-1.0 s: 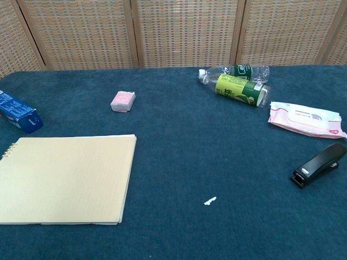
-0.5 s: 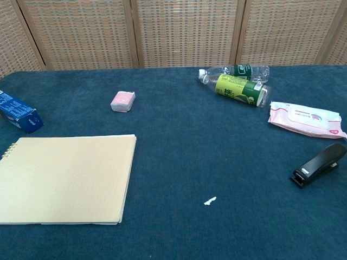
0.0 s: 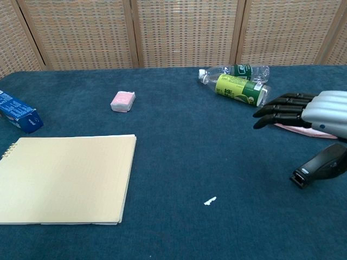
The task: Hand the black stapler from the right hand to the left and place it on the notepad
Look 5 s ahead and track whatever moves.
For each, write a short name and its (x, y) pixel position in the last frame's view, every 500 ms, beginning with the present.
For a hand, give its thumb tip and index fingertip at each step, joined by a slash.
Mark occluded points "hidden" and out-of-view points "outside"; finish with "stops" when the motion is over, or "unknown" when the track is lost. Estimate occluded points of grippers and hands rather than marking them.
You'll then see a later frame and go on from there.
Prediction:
black stapler: (319, 165) (319, 165) (312, 153) (263, 129) (186, 131) (177, 158) (184, 171) stops
right robot hand: (310, 176)/(254, 127) (311, 184)/(266, 155) (303, 173)/(282, 163) (257, 150)/(239, 147) (188, 154)/(170, 156) (185, 181)/(162, 189) (197, 188)/(154, 203) (224, 148)/(166, 150) (281, 90)/(213, 54) outside outside
left robot hand: outside outside outside outside outside outside outside outside outside (62, 133)/(110, 61) (135, 162)/(195, 125)

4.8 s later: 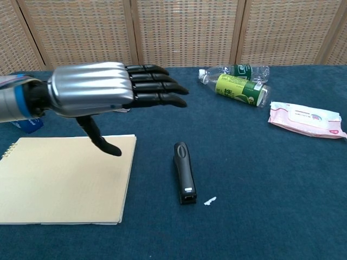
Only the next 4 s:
black stapler: (185, 173) (185, 173) (185, 173) (185, 172) (165, 148) (110, 137) (53, 147) (47, 164) (47, 164)
left robot hand: (120, 154)/(187, 105) (157, 175)/(209, 156) (174, 185)/(210, 180) (180, 187)/(204, 181) (166, 164)/(185, 155) (113, 153)/(130, 143) (57, 163)/(72, 152) (46, 182)/(72, 165) (25, 128)/(61, 55)

